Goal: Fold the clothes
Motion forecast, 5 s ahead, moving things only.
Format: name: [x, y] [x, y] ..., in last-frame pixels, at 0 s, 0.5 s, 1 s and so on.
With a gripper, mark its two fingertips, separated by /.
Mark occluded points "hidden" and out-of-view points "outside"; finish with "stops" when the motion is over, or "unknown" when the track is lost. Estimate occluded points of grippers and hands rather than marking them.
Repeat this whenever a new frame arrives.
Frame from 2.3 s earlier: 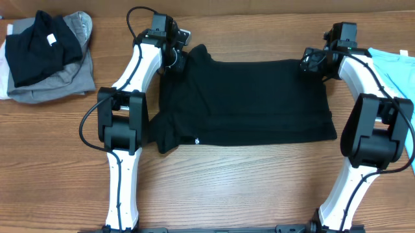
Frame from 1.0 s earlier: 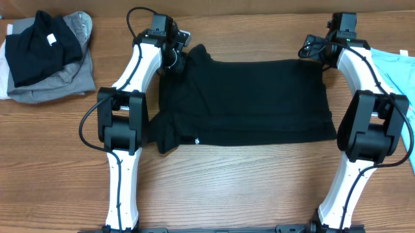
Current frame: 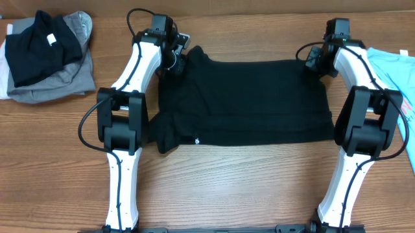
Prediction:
black t-shirt: [243, 102] [244, 107] [239, 118] [238, 124] [237, 127] [236, 127] [235, 128] [229, 127] [214, 125] [206, 123] [206, 123]
robot's left gripper: [181, 69]/[181, 69] [173, 78]/[173, 78] [161, 99]/[161, 99] [162, 123]/[162, 123] [153, 145]/[170, 143] [147, 118]/[175, 118] [180, 126]/[180, 126] [169, 134]/[169, 134] [134, 121]/[134, 120] [107, 107]/[136, 97] [106, 107]/[135, 97]
robot's right gripper: [316, 67]/[316, 67] [327, 65]/[327, 65] [335, 90]/[335, 90] [339, 102]/[339, 102] [329, 108]/[341, 114] [325, 98]/[354, 113] [316, 108]/[316, 108] [306, 123]/[306, 123] [293, 116]/[294, 117] [314, 96]/[342, 111] [298, 108]/[316, 122]

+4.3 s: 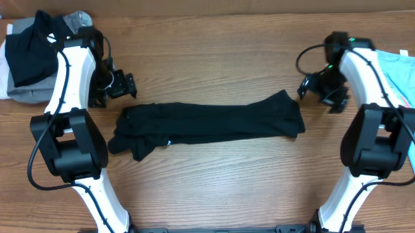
black t-shirt: [206, 123] [206, 123] [205, 123] [213, 122] [227, 119] [226, 120] [223, 120] [220, 120] stops
robot's left gripper: [107, 107]/[135, 97] [106, 106]/[135, 96] [106, 107]/[135, 97] [106, 107]/[135, 97] [106, 108]/[135, 98] [106, 108]/[135, 98] [106, 108]/[135, 98] [106, 108]/[135, 98] [130, 116]/[156, 104] [158, 136]/[181, 124] [170, 132]/[180, 126]
robot's right gripper: [304, 98]/[331, 112] [314, 101]/[335, 119] [286, 112]/[303, 124] [281, 126]/[282, 127] [324, 105]/[325, 105] [286, 104]/[286, 104] [254, 119]/[257, 119] [230, 122]/[248, 124] [273, 80]/[300, 92] [295, 83]/[322, 98] [295, 83]/[322, 98]

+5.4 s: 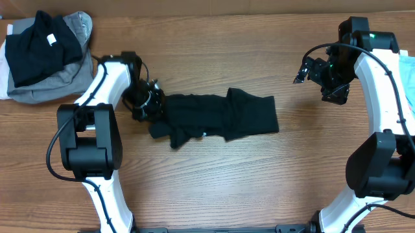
black t-shirt: [214, 116] [193, 106] [216, 106] [226, 106] [228, 107] [229, 108] [229, 108] [229, 108] [229, 108] [230, 108] [236, 111]
robot's left gripper: [166, 120]/[167, 119] [157, 89]/[158, 89] [217, 82]/[219, 83] [237, 111]/[243, 113] [233, 114]/[258, 121] [176, 83]/[208, 86] [112, 94]/[143, 86] [116, 91]/[146, 83] stops
robot's right gripper: [295, 83]/[322, 98] [277, 91]/[303, 103] [255, 108]/[280, 119] [267, 109]/[291, 123] [315, 76]/[338, 96] [287, 68]/[309, 81] [231, 82]/[259, 80] [217, 100]/[238, 97] [227, 96]/[243, 94] [250, 96]/[251, 96] [274, 122]/[283, 122]

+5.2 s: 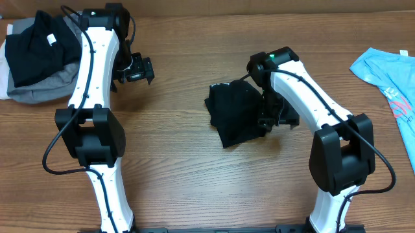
black t-shirt: [239, 113] [241, 113] [241, 114] [242, 115] [242, 115] [241, 115] [241, 115] [241, 115] [241, 115] [248, 121] [224, 101]
robot's left gripper: [118, 91]/[148, 83] [118, 90]/[149, 82] [119, 90]/[149, 81] [131, 81]/[161, 73] [150, 77]/[179, 73] [146, 77]/[176, 73] [160, 60]/[188, 57] [212, 60]/[234, 65] [218, 92]/[238, 95] [225, 107]/[226, 107] [236, 82]/[237, 82]
robot's right gripper: [273, 129]/[292, 129] [250, 101]/[273, 101] [243, 134]/[243, 134] [247, 135]/[248, 135] [228, 95]/[232, 96] [208, 107]/[213, 107] [234, 58]/[264, 67] [312, 53]/[342, 74] [310, 57]/[341, 76] stops

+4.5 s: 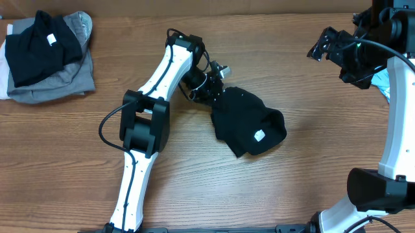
black t-shirt: [248, 121] [224, 101] [201, 81] [189, 68] [196, 68] [202, 68] [202, 68] [209, 68] [196, 63] [143, 46] [84, 23]
robot's left gripper: [225, 107]/[226, 107] [236, 82]/[237, 82] [159, 91]/[173, 78] [151, 80]/[173, 68] [161, 76]/[180, 68] [169, 78]/[188, 70] [165, 75]/[184, 65] [185, 73]/[193, 69] [179, 67]/[181, 66] [119, 42]/[122, 41] [63, 24]/[67, 23]
robot's right gripper: [309, 57]/[340, 76] [309, 57]/[340, 76] [309, 54]/[340, 72] stops

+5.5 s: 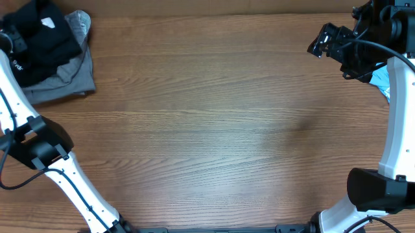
black t-shirt: [44, 36] [43, 38] [43, 38] [48, 40] [47, 41] [47, 42] [46, 44] stops
robot's left gripper: [12, 48]/[16, 46] outside/[25, 44] outside/[6, 7] [50, 35]/[54, 33] [26, 24]/[33, 21] [16, 64]/[22, 60] [3, 57]/[18, 47] [16, 26]/[48, 5] [35, 24]/[65, 5] stops
robot's right gripper: [309, 52]/[341, 69] [309, 52]/[341, 69] [309, 52]/[341, 69] [309, 52]/[341, 69] [309, 52]/[341, 69] [309, 50]/[341, 67] [307, 48]/[338, 65] [335, 90]/[374, 106] [346, 126]/[386, 137] [355, 139]/[400, 143] [321, 142]/[358, 142]

